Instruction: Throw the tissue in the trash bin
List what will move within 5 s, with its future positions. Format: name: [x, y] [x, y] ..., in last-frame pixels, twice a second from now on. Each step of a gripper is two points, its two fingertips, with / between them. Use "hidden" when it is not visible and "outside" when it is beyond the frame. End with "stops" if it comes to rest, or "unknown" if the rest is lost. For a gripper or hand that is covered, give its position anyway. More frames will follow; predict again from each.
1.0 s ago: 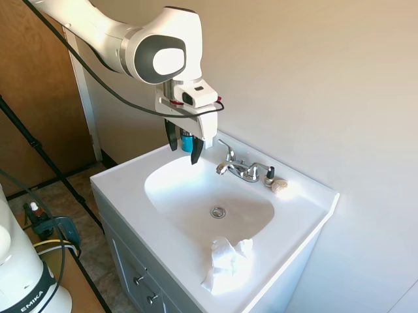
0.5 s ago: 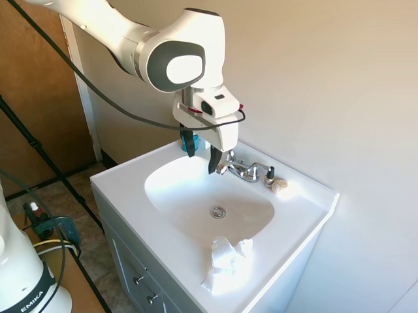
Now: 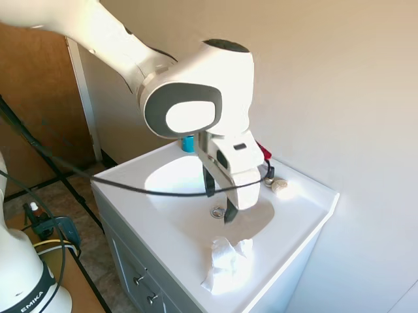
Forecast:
crumpled white tissue: [229, 265] [229, 265] [228, 265] [225, 265] [223, 261] [227, 229] [195, 146] [151, 116] [131, 122] [131, 133] [129, 136]
gripper: [226, 214]/[210, 191] [231, 256]/[217, 226] [232, 271]/[218, 241] [230, 269]/[219, 243] [229, 259]/[224, 246] [232, 223]/[232, 223] [194, 142]/[194, 142] [148, 106]/[148, 106] [131, 117]/[131, 117] [132, 129]/[132, 129] [131, 131]/[131, 131]

